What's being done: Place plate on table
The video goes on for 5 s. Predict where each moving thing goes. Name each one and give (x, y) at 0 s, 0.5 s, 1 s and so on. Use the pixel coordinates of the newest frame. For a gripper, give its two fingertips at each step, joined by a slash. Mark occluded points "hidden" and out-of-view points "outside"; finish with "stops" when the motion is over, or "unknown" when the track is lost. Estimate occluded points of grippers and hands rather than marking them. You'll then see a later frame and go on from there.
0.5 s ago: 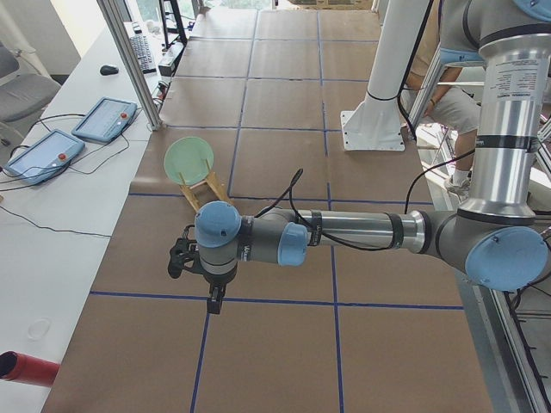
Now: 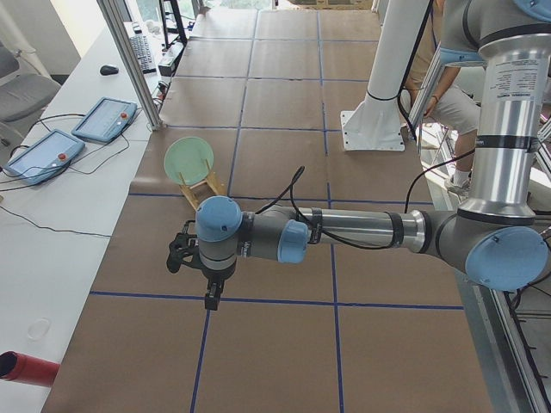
light green plate: (189, 160) (189, 160) (189, 160) (189, 160) (189, 160) (189, 160) (189, 160) (186, 156) (180, 147) (185, 136) (214, 120)
black two-finger gripper: (210, 311)/(213, 303) (177, 273)/(181, 266) (149, 236)/(154, 229) (162, 200)/(165, 194) (174, 165)/(177, 160) (181, 162)/(183, 156) (187, 160)/(189, 155) (186, 155)/(188, 150) (182, 144)/(184, 140) (186, 129)/(189, 126) (209, 104)/(211, 101)

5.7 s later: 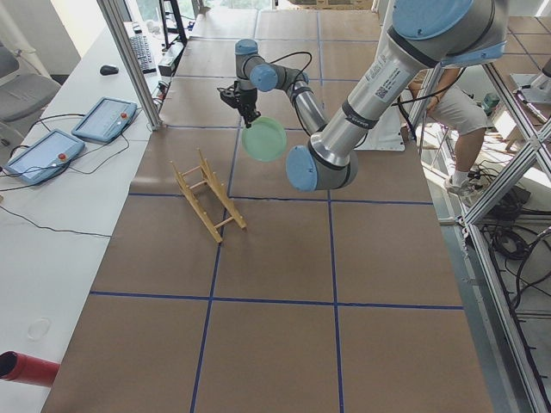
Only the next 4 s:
light green plate: (263, 139) (273, 149) (281, 160) stops
black two-finger gripper: (249, 126)/(254, 120) (258, 136)/(263, 130) (265, 143)/(269, 138) (245, 145)/(248, 139) (200, 191)/(198, 184) (185, 261)/(183, 253) (210, 332)/(213, 324) (215, 321)/(217, 313) (220, 311)/(221, 304)

